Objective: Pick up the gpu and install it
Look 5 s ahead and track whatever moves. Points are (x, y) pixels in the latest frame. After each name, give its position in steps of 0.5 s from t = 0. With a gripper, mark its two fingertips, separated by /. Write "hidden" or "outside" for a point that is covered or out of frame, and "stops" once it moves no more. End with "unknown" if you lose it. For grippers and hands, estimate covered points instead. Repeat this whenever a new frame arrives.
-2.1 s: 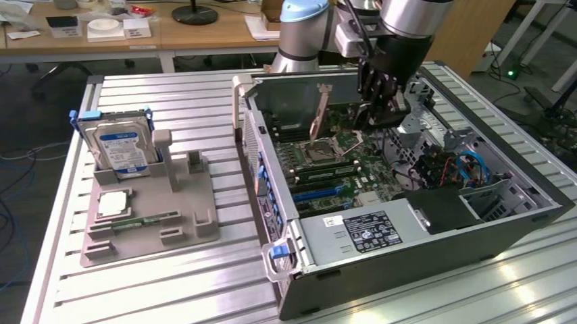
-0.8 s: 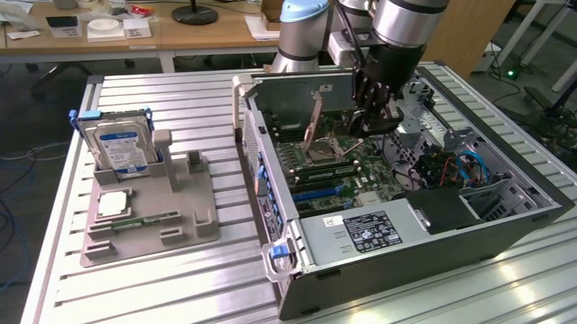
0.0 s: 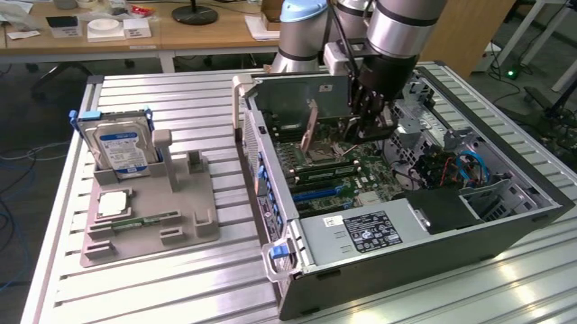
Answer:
graphics card with metal bracket: (341, 134) (337, 138) (334, 142) (331, 147) (328, 150) (325, 154) (324, 157) (324, 161) (322, 163) (320, 165) (320, 168)
gripper: (353, 135)/(357, 143) (351, 139)/(355, 146) (346, 143)/(349, 151) (343, 147)/(346, 154) (340, 150)/(343, 158) (335, 153)/(338, 161) (335, 157)/(338, 165) (335, 161)/(339, 169) (335, 164)/(338, 172) (332, 166)/(335, 174) (331, 168)/(334, 176)

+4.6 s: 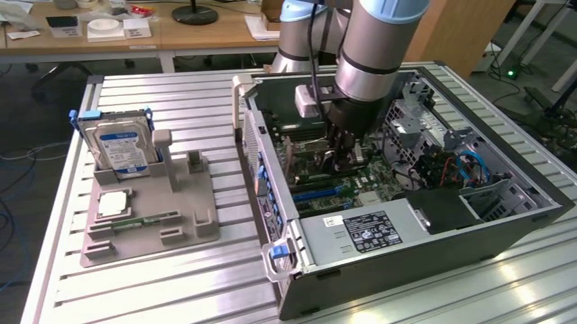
graphics card with metal bracket: (320, 166) (320, 168) (319, 170) (318, 173) (317, 175) (315, 178) (314, 179) stops
gripper: (331, 166)/(334, 174) (331, 169)/(335, 177) (330, 171)/(333, 179) (329, 174)/(332, 182) (326, 177)/(330, 185) (325, 180)/(328, 188) (323, 182)/(326, 190) (321, 184)/(324, 192) stops

